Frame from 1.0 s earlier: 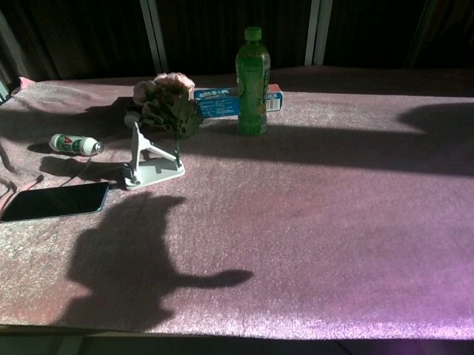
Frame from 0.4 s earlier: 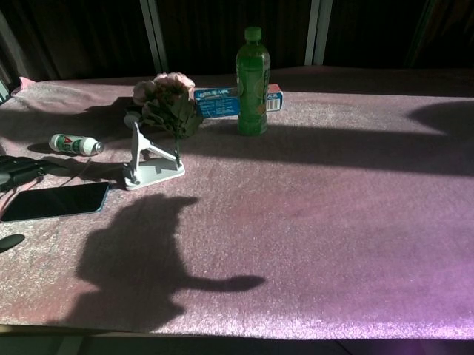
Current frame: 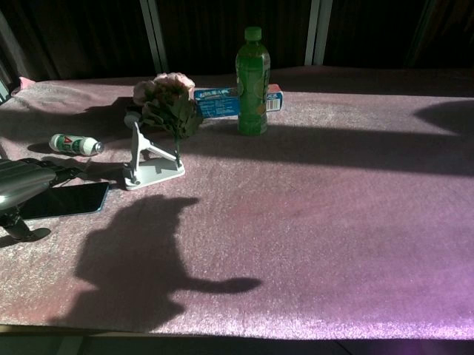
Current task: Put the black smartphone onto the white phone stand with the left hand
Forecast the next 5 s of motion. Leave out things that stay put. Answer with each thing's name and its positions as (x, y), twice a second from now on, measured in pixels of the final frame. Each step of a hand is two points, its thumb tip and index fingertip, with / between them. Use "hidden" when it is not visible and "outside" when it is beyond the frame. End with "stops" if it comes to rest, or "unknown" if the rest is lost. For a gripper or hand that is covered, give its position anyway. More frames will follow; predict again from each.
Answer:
black smartphone: (57, 201) (57, 201) (56, 202) (54, 201) (51, 200) (45, 188) (49, 141) (91, 96) (117, 87) (126, 106) (130, 122)
left robot hand: (50, 231)/(84, 173) (64, 223)/(95, 172) (69, 218)/(95, 175) (70, 215)/(91, 179) (68, 213)/(89, 179) (57, 197)/(79, 165) (52, 138)/(65, 103) (92, 91)/(94, 63) (119, 84)/(117, 57) (127, 103)/(125, 78) (132, 119)/(130, 86)

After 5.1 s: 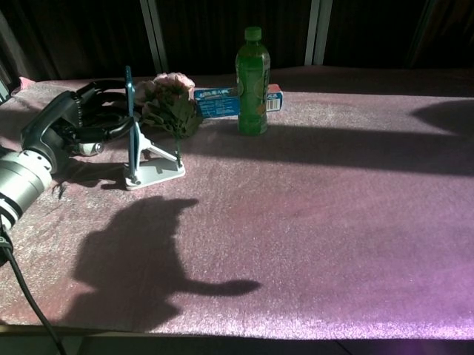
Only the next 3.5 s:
black smartphone: (131, 124) (133, 129) (135, 132) stops
left robot hand: (133, 121)/(130, 86) (134, 127)/(131, 91) (136, 132)/(136, 98) (138, 132)/(137, 99) (138, 132)/(136, 99) (138, 133)/(138, 101) (135, 135)/(120, 88) (87, 120)/(79, 55)

